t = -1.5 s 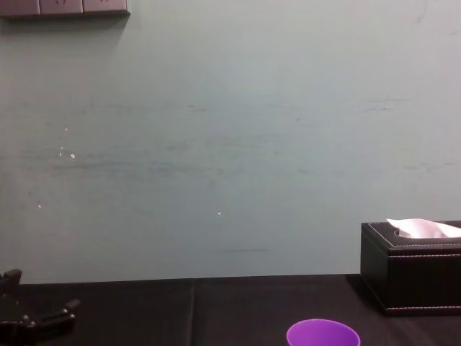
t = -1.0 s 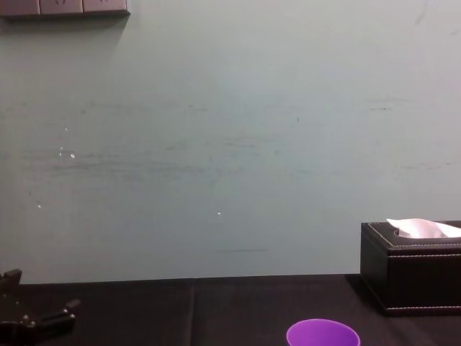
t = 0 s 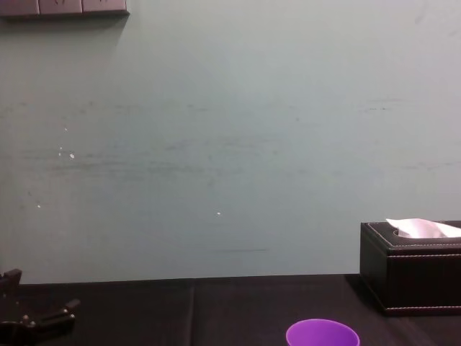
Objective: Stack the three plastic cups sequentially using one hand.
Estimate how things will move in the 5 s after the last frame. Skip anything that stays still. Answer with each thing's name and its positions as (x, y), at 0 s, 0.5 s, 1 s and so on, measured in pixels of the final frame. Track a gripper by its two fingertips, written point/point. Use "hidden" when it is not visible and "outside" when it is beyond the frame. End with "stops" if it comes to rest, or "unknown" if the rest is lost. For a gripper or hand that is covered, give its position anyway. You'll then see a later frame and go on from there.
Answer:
blue plastic cup: hidden (431, 331) (432, 288) (389, 255) (348, 264) (330, 279) (324, 293) (321, 305) (321, 314) (323, 331) (323, 331)
right gripper: outside outside (426, 299)/(451, 275) (371, 258)/(402, 235) (330, 267)/(360, 243) (312, 283)/(341, 258) (306, 302)/(335, 274) (303, 320)/(331, 291) (302, 320)/(335, 286) (306, 318)/(341, 280) (327, 321)/(361, 289)

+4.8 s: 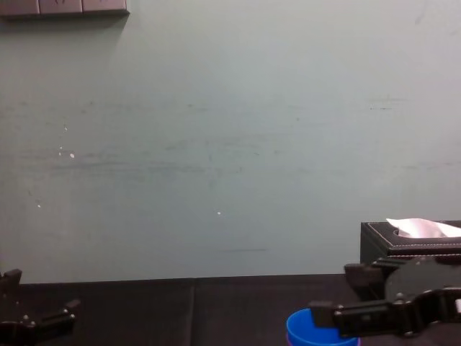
right gripper: (313, 314)/(347, 275) (349, 332)/(382, 309) (378, 345)/(409, 337) outside outside outside outside outside outside outside (292, 345)/(321, 345)

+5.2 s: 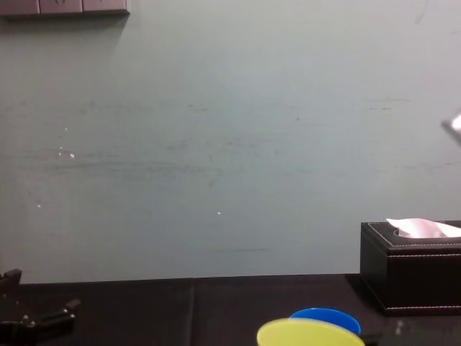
yellow-green plastic cup: (310, 336) (323, 297) (328, 278) (330, 275) (332, 281) (329, 296) (326, 312) (323, 324) stops
right gripper: (292, 345)/(321, 345) (303, 324)/(335, 288) (310, 288)/(339, 260) (313, 283)/(341, 257) (315, 286)/(343, 260) (315, 295)/(341, 264) (315, 303)/(339, 268) (319, 306)/(342, 269) (340, 289)/(364, 257) (361, 272)/(386, 244) (383, 266)/(411, 241)

